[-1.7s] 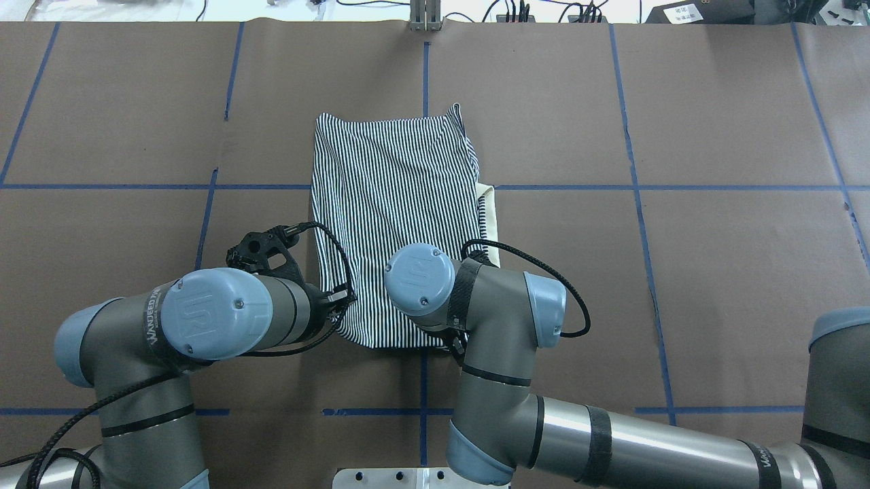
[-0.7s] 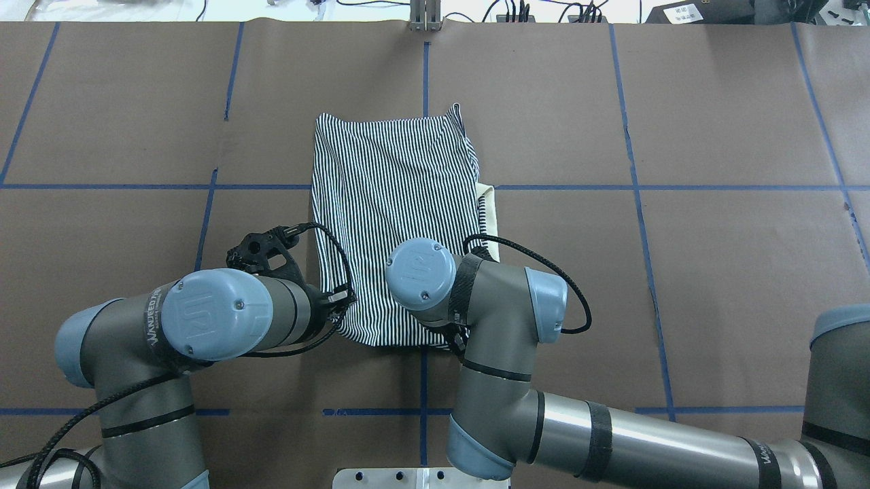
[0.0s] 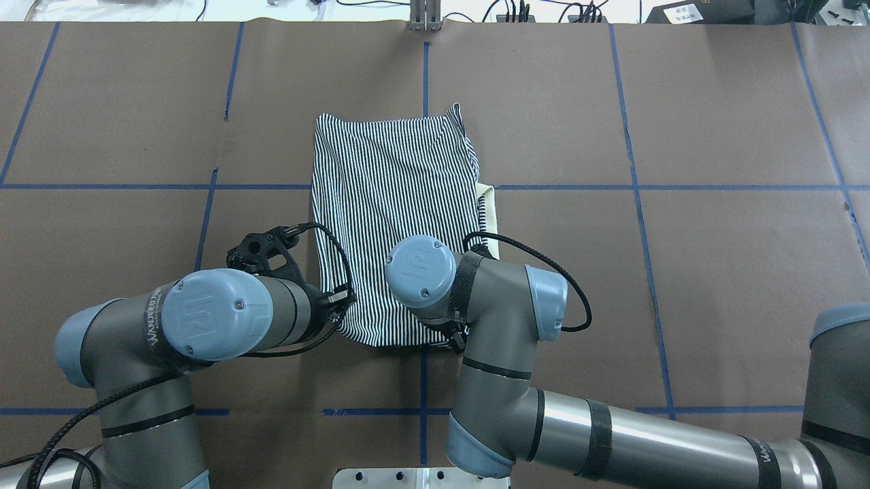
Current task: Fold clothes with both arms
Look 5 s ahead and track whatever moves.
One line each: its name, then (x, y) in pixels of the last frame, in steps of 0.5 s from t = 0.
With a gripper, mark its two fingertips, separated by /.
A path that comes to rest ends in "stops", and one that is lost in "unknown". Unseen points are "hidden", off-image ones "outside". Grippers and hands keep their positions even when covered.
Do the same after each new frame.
black-and-white striped shirt: (402, 231) (402, 231) (402, 231) (404, 233) (404, 234) (406, 249) (403, 277) (400, 280) (400, 266) (398, 253) (396, 243)
robot's left gripper: (332, 311)/(334, 310) (332, 311)/(334, 310) (332, 311)/(334, 310) (332, 311)/(334, 310) (334, 312)/(335, 311) (344, 328)/(346, 328) (360, 378)/(362, 378) (361, 393)/(363, 392) (347, 323)/(349, 322) (347, 280)/(349, 279) (322, 214)/(330, 209)
robot's right gripper: (439, 303)/(459, 340) (439, 305)/(456, 336) (437, 307)/(451, 333) (442, 318)/(444, 322) (440, 317)/(442, 321) (460, 324)/(462, 328) (452, 348)/(455, 353) (439, 353)/(442, 357) (452, 300)/(456, 303) (431, 265)/(435, 268) (424, 198)/(428, 201)

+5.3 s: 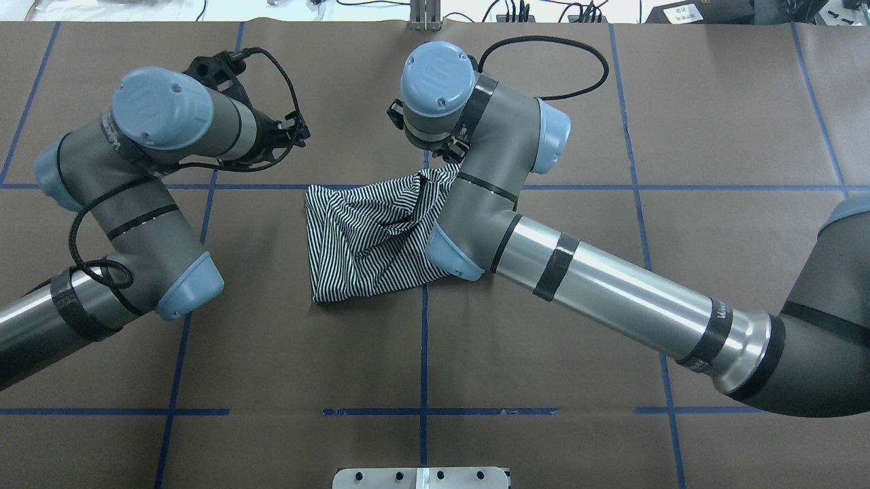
black-and-white striped shirt: (396, 236) (396, 236) (396, 236) (396, 236) (396, 236) (396, 236) (396, 236) (395, 233) (392, 226) (384, 222) (381, 220)
robot's left gripper: (279, 159)/(303, 146) (256, 147)/(302, 126) (299, 174)/(341, 151) (317, 184)/(348, 169) (324, 199)/(351, 188) (329, 202)/(349, 193) (337, 199)/(337, 198) (313, 183)/(314, 183) (293, 188)/(293, 188) (288, 185)/(288, 184) (270, 171)/(283, 168)
robot's right gripper: (418, 139)/(435, 151) (428, 98)/(469, 124) (463, 60)/(511, 80) (481, 46)/(529, 68) (485, 47)/(533, 69) (485, 46)/(533, 69) (485, 46)/(533, 68) (485, 46)/(533, 68) (487, 48)/(535, 70) (492, 50)/(539, 72) (493, 58)/(541, 78)

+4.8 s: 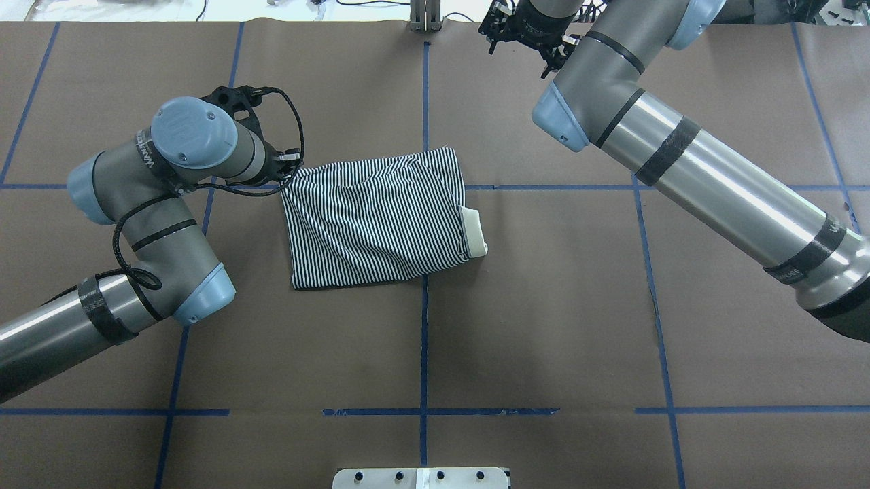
robot's left gripper: (281, 177)/(283, 177) (255, 160)/(286, 155) (232, 137)/(282, 131) (201, 131)/(252, 128) (189, 131)/(241, 128) (184, 133)/(236, 130) (184, 133)/(236, 130) (184, 134)/(236, 131) (184, 135)/(236, 131) (185, 135)/(237, 131) (178, 128)/(231, 124)
robot's right gripper: (494, 52)/(541, 74) (484, 71)/(533, 88) (446, 104)/(496, 115) (406, 138)/(445, 165) (383, 150)/(416, 178) (385, 161)/(415, 185) (388, 164)/(410, 182) (404, 170)/(405, 171) (411, 150)/(412, 151) (413, 132)/(420, 136) (437, 83)/(476, 105)

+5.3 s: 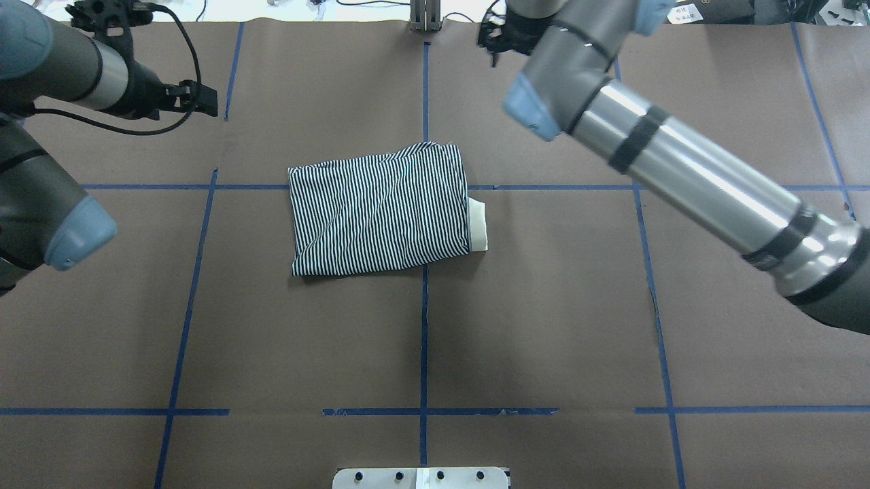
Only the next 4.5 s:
robot's left gripper: (150, 108)/(204, 106) outside/(31, 66) outside outside outside outside outside outside stops
robot's right gripper: (544, 61)/(595, 75) (814, 66)/outside outside outside outside outside outside stops

